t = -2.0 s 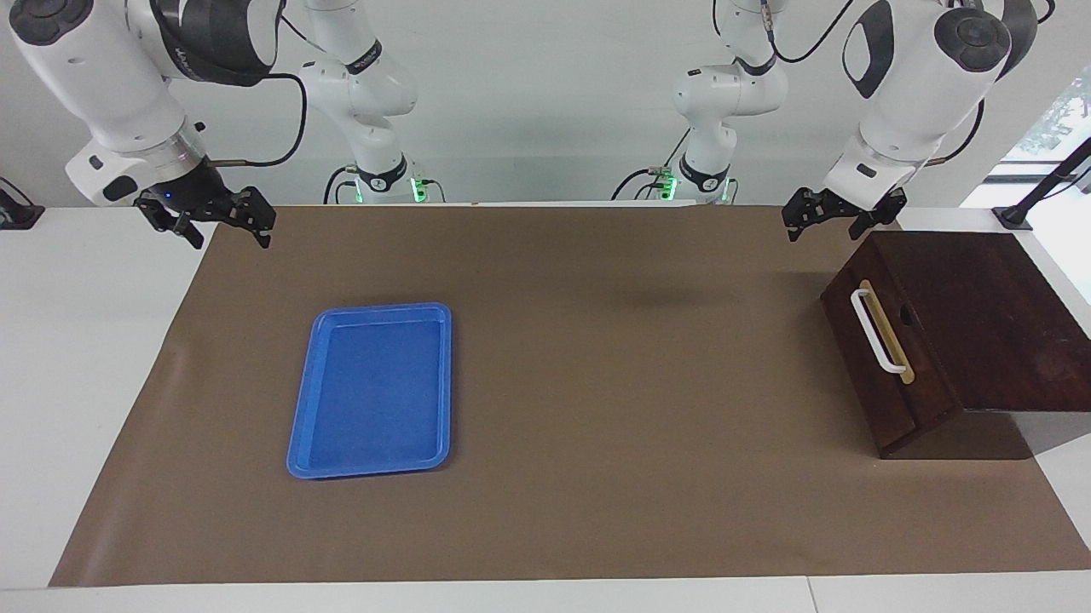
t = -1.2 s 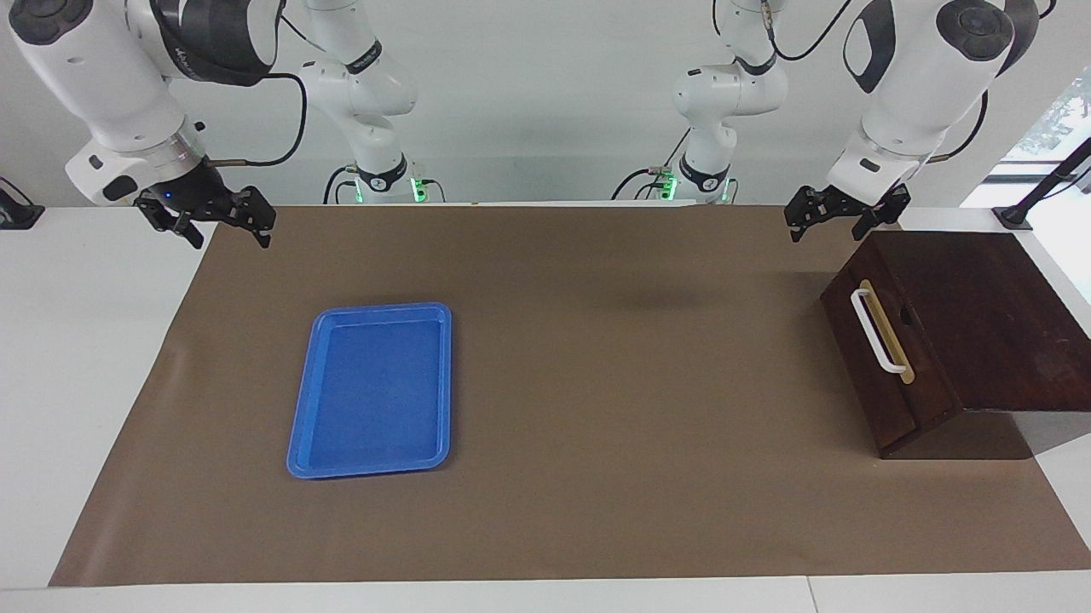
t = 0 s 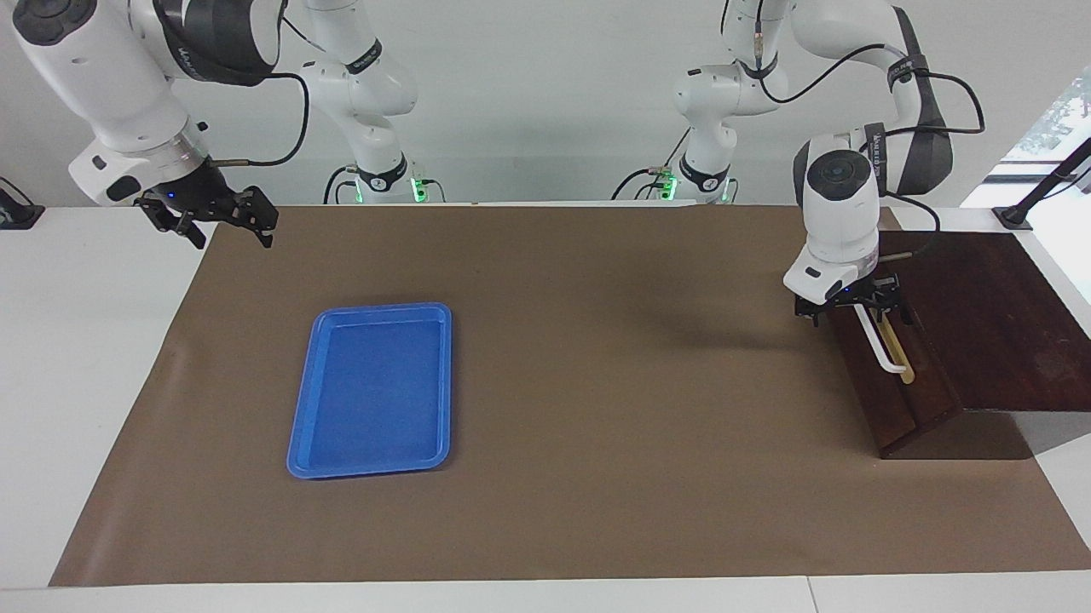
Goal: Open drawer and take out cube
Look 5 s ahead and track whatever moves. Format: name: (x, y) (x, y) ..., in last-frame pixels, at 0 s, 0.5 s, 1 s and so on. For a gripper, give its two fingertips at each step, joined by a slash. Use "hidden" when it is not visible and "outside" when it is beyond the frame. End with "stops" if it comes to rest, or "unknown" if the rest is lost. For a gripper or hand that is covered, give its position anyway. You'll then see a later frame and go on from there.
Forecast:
wooden drawer with white handle: (951, 335) (951, 335) (937, 335) (910, 335) (882, 337) (871, 337) stops
yellow cube: hidden hidden (905, 301) (884, 301) (858, 303) stops
robot's left gripper: (818, 324)/(875, 319) (827, 334)/(883, 329) (805, 352)/(860, 347) (746, 358)/(798, 351) (740, 359)/(792, 352) (750, 346)/(803, 332) (874, 315)/(897, 277) (890, 320)/(874, 279) (878, 318)/(853, 279) (882, 322)/(854, 286) (869, 318)/(853, 297)

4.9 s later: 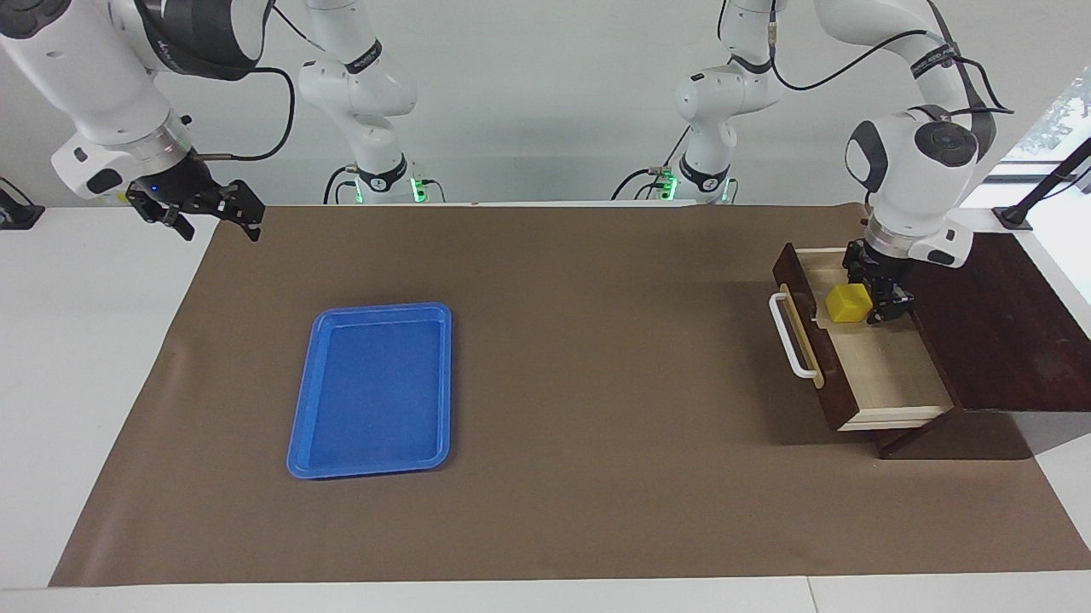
yellow cube: (849, 303) (862, 300) (802, 271) (750, 272) (628, 281) (602, 284) stops
robot's left gripper: (871, 320)/(852, 294) (887, 314)/(869, 292) (826, 289)/(816, 264) (734, 287)/(719, 264) (635, 292)/(620, 272) (622, 297)/(606, 277) stops
robot's right gripper: (193, 234)/(255, 235) (219, 229)/(276, 238) (296, 227)/(340, 246) (379, 236)/(410, 261) (470, 262)/(489, 292) (517, 275)/(531, 308) (534, 269)/(552, 301) (556, 276)/(574, 309) (580, 276)/(597, 310) stops

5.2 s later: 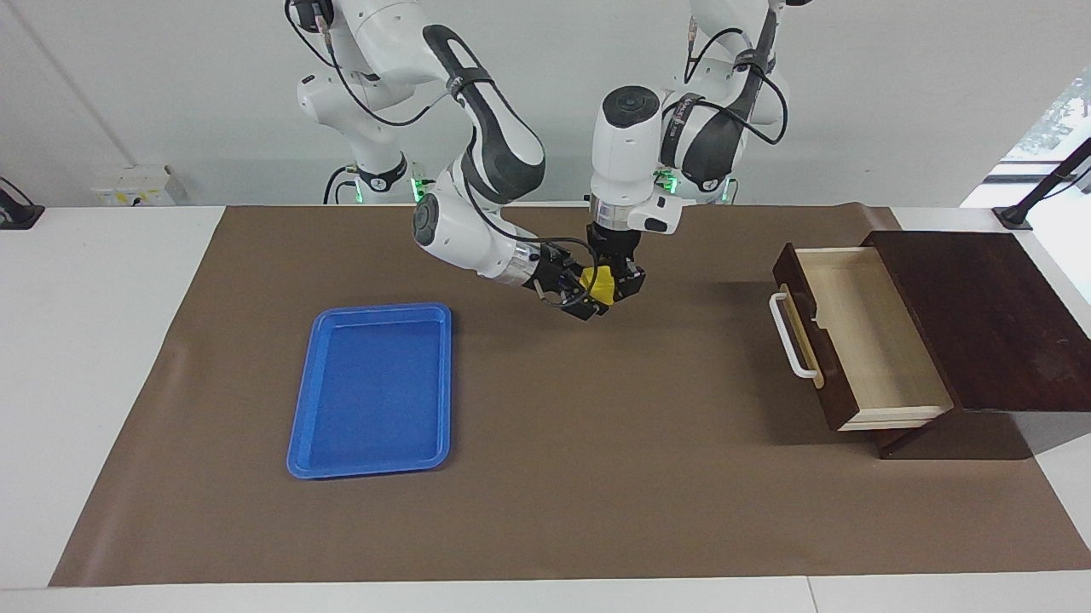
wooden drawer with white handle: (871, 337) (871, 337) (871, 337) (871, 337) (875, 337) (917, 337) (942, 336) (950, 335) stops
yellow cube: (597, 284) (597, 284) (602, 283) (501, 332) (417, 365) (393, 369) (385, 367) stops
robot's left gripper: (618, 300)/(602, 281) (618, 300)/(602, 281) (652, 310)/(629, 274) (752, 337)/(732, 297) (809, 348)/(790, 307) (859, 348)/(838, 308) (896, 348)/(872, 308) (900, 347)/(877, 307) (858, 329)/(850, 288) (809, 280)/(845, 253) (796, 260)/(847, 249)
robot's right gripper: (593, 281)/(605, 307) (595, 285)/(605, 306) (597, 286)/(606, 307) (508, 332)/(508, 357) (428, 360)/(423, 387) (400, 367)/(395, 392) (392, 363)/(389, 386) (391, 359)/(388, 387) (390, 352)/(386, 390) (382, 326)/(383, 364) (329, 281)/(350, 309)

